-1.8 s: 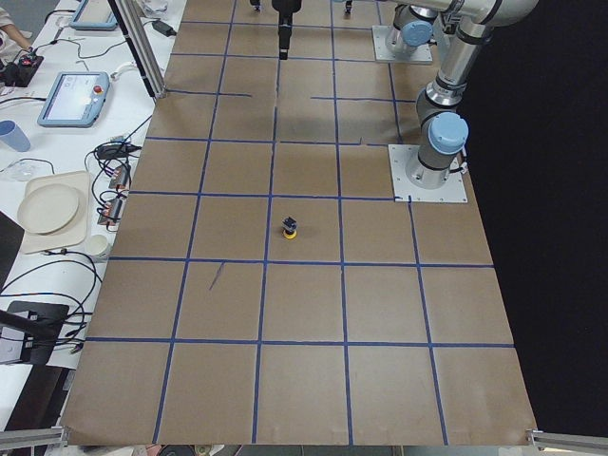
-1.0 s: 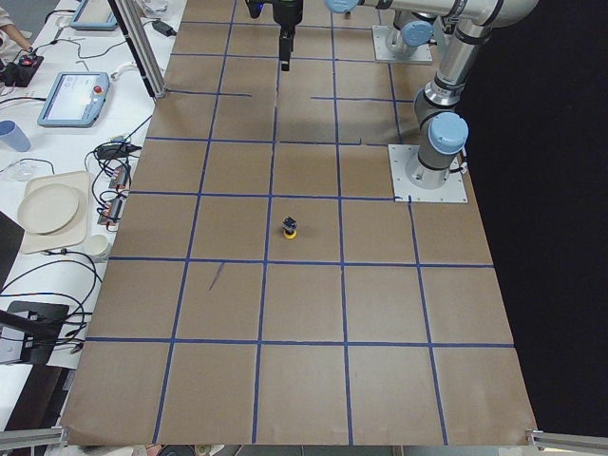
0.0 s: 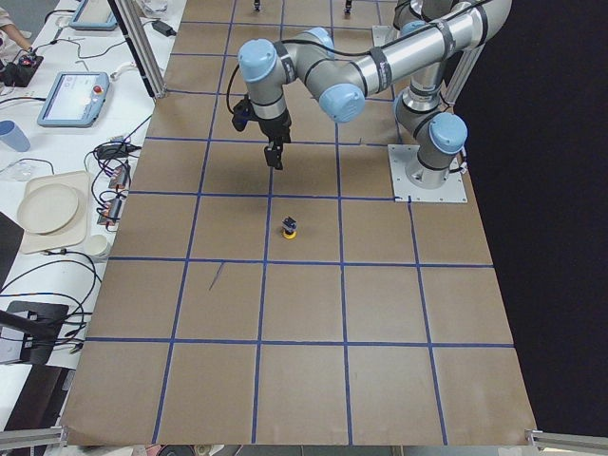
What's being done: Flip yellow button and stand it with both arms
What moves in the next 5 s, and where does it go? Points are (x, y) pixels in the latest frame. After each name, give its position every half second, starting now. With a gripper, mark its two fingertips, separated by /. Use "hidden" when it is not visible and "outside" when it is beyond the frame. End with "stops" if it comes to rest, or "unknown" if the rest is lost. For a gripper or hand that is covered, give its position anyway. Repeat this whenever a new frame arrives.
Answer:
robot's left gripper: (282, 166)/(289, 142) (273, 207)/(286, 183) (279, 230)/(296, 209) (281, 232)/(300, 213) (282, 231)/(299, 215) (285, 229)/(298, 218) (286, 230)/(298, 219) (285, 232)/(298, 221) (291, 233)/(299, 226) (291, 225)/(299, 219) (288, 176)/(295, 170)

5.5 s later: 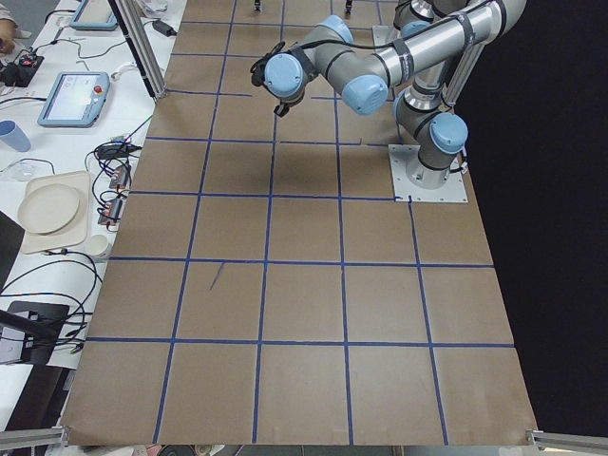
robot's left gripper: (291, 107)/(297, 98) (298, 28)/(301, 17) outside outside outside outside outside outside stops

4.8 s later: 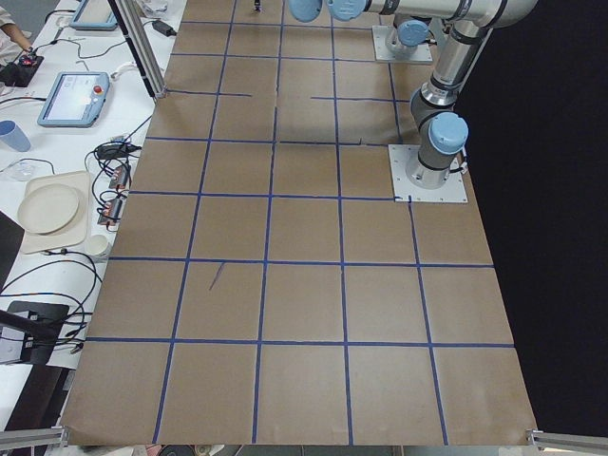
robot's left gripper: outside outside outside outside outside outside (267, 16)/outside (267, 49)/(267, 25) (279, 53)/(279, 34) (289, 61)/(289, 43) (282, 65)/(284, 48)
robot's right gripper: outside outside outside outside outside outside outside (303, 3)/outside (304, 3)/outside (302, 5)/(302, 1) (303, 8)/(302, 4)

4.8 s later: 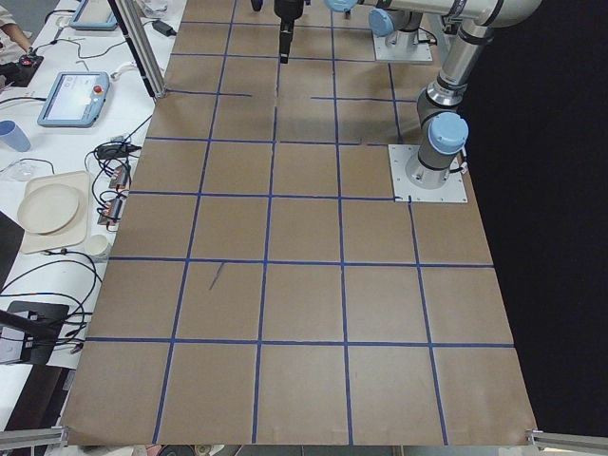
robot's right gripper: (302, 6)/(301, 3) (304, 9)/(303, 6) (303, 13)/(302, 10) (302, 13)/(301, 10) (302, 12)/(301, 9) (302, 12)/(301, 9) (302, 12)/(301, 8) (303, 7)/(300, 1) outside outside outside

